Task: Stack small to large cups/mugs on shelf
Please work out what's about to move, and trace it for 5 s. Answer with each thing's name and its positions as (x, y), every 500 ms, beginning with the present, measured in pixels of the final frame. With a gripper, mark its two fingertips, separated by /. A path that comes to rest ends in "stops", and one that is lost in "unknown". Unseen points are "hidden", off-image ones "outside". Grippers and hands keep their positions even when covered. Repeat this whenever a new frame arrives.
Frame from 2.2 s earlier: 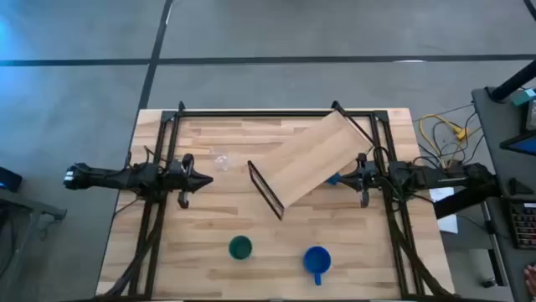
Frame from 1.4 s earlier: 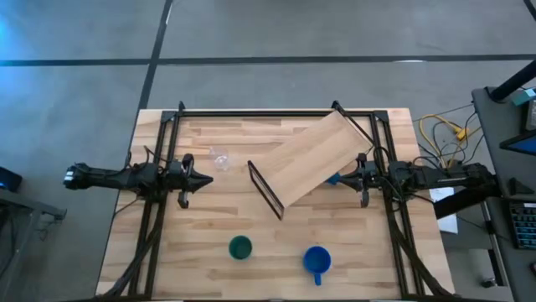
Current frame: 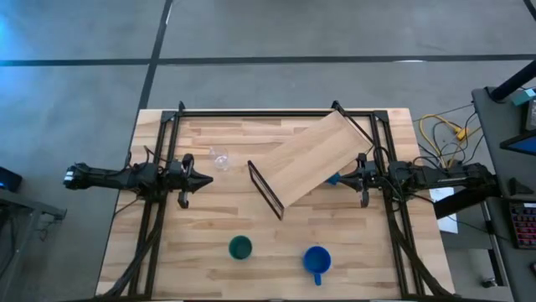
robot's left gripper: (213, 181)/(213, 181) (213, 181)/(213, 181) (212, 179)/(212, 179) (209, 164)/(209, 164) (205, 168)/(205, 168) (215, 169)/(215, 169) (236, 149)/(236, 149) (232, 145)/(232, 145) (229, 143)/(229, 143) (230, 144)/(230, 144) (230, 165)/(230, 165)
robot's right gripper: (336, 179)/(336, 179) (336, 179)/(336, 179) (337, 175)/(337, 175) (341, 168)/(341, 168) (342, 139)/(342, 139) (339, 140)/(339, 140) (339, 160)/(339, 160) (323, 169)/(323, 165) (328, 191)/(329, 186) (326, 200)/(327, 196) (326, 227)/(328, 224)

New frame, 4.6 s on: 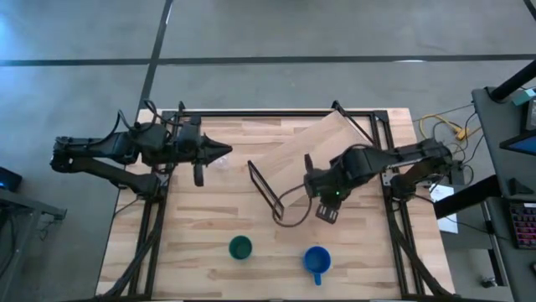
green cup: (240, 247) (240, 247) (240, 247) (240, 247) (240, 247) (240, 247) (240, 247) (244, 247) (253, 245) hidden (337, 154)
robot's left gripper: (230, 146)/(230, 146) (231, 166)/(231, 166) (225, 195)/(225, 195) (224, 204)/(224, 204) (219, 205)/(219, 205) (214, 202)/(214, 202) stops
robot's right gripper: (326, 204)/(328, 200) (326, 233)/(327, 229) (280, 252)/(280, 248) (255, 256)/(254, 251) (239, 265)/(237, 261) (243, 262)/(241, 258) (243, 260)/(242, 256) (246, 258)/(245, 256) (254, 258)/(254, 258) (298, 242)/(298, 242) (315, 175)/(315, 175)

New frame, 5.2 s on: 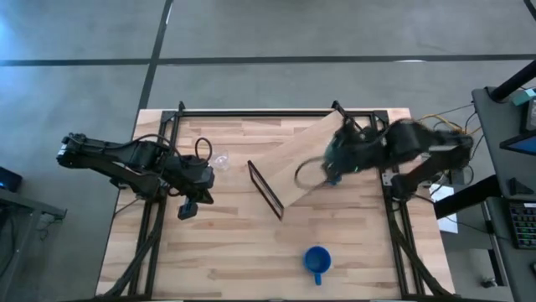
green cup: (337, 154) hidden (345, 133) stops
robot's left gripper: (214, 202)/(214, 202) (215, 201)/(215, 201) (215, 201)/(215, 201) (215, 201)/(215, 202) (215, 201)/(215, 201) (215, 201)/(215, 201) (215, 201)/(215, 201) (217, 197)/(217, 197) (222, 186)/(222, 186) (224, 193)/(224, 193) (224, 193)/(224, 193)
robot's right gripper: (331, 152)/(331, 152) (345, 138)/(345, 138) (339, 133)/(339, 133) (337, 131)/(339, 130) (335, 133)/(336, 132) (334, 133)/(336, 132) (327, 144)/(328, 143) (333, 226)/(334, 225) (328, 245)/(329, 244) (327, 252)/(329, 251) (326, 253)/(328, 252)

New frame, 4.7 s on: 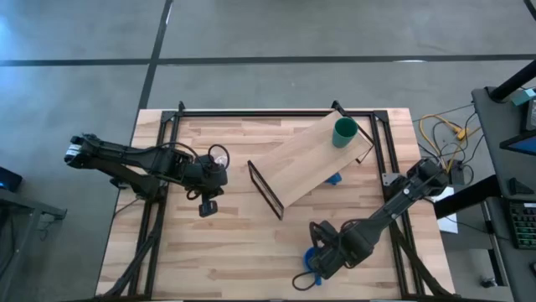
blue mug: (317, 262) (317, 262) (317, 263) (317, 249) (313, 192) (313, 158) (316, 159) (313, 159) stops
robot's left gripper: (224, 193)/(224, 193) (224, 193)/(224, 193) (224, 193)/(224, 193) (224, 193)/(224, 193) (224, 194)/(224, 194) (224, 194)/(224, 194) (224, 194)/(224, 194) (224, 194)/(224, 194) (224, 194)/(224, 194) (224, 194)/(224, 194) (218, 177)/(218, 177)
robot's right gripper: (326, 255)/(328, 253) (325, 254)/(327, 252) (326, 252)/(327, 252) (328, 233)/(328, 233) (316, 166)/(316, 166) (325, 153)/(325, 153) (326, 147)/(326, 147) (321, 146)/(321, 146) (321, 146)/(322, 146) (316, 144)/(317, 143) (311, 165)/(311, 164)

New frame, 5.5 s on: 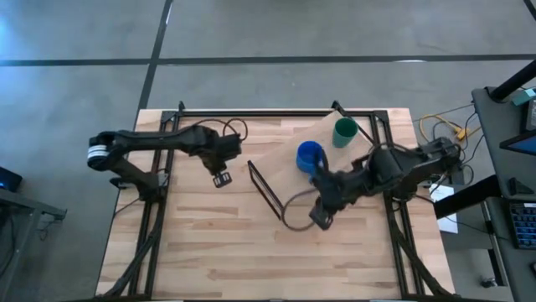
clear plastic cup: hidden hidden hidden hidden hidden hidden (230, 179) (265, 179) (275, 179) (281, 178) (280, 178)
robot's left gripper: (222, 168)/(223, 168) (225, 162)/(225, 162) (225, 159)/(225, 159) (225, 161)/(225, 161) (227, 167)/(227, 167) (223, 181)/(223, 181) (224, 182)/(224, 182) (256, 186)/(256, 186) (270, 188)/(270, 188) (274, 184)/(274, 184) (273, 182)/(273, 182)
robot's right gripper: (312, 210)/(313, 209) (309, 242)/(310, 241) (306, 247)/(307, 246) (306, 248)/(307, 246) (305, 246)/(306, 245) (305, 246)/(306, 244) (304, 243)/(305, 241) (296, 222)/(297, 221) (295, 207)/(296, 206) (295, 201)/(296, 200) (288, 202)/(289, 201)

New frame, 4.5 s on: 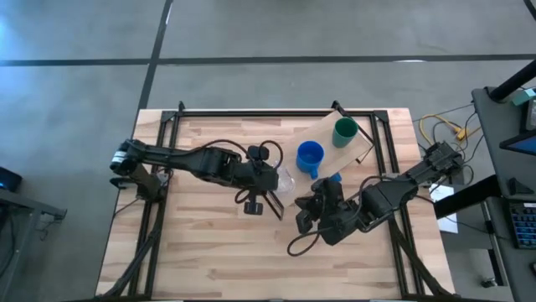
robot's left gripper: (274, 184)/(274, 184) (273, 182)/(273, 182) (275, 184)/(275, 184) (279, 184)/(279, 184) (279, 186)/(279, 186) (282, 183)/(282, 188) (254, 188)/(254, 193) (202, 179)/(201, 184) (193, 183)/(191, 186) (182, 179)/(180, 183) (186, 182)/(184, 187)
robot's right gripper: (295, 201)/(296, 200) (288, 202)/(289, 201) (286, 195)/(288, 194) (286, 194)/(288, 193) (286, 193)/(288, 193) (286, 196)/(288, 196) (303, 220)/(304, 219) (331, 196)/(332, 195) (329, 197)/(330, 195) (326, 184)/(326, 183) (323, 180)/(323, 179)

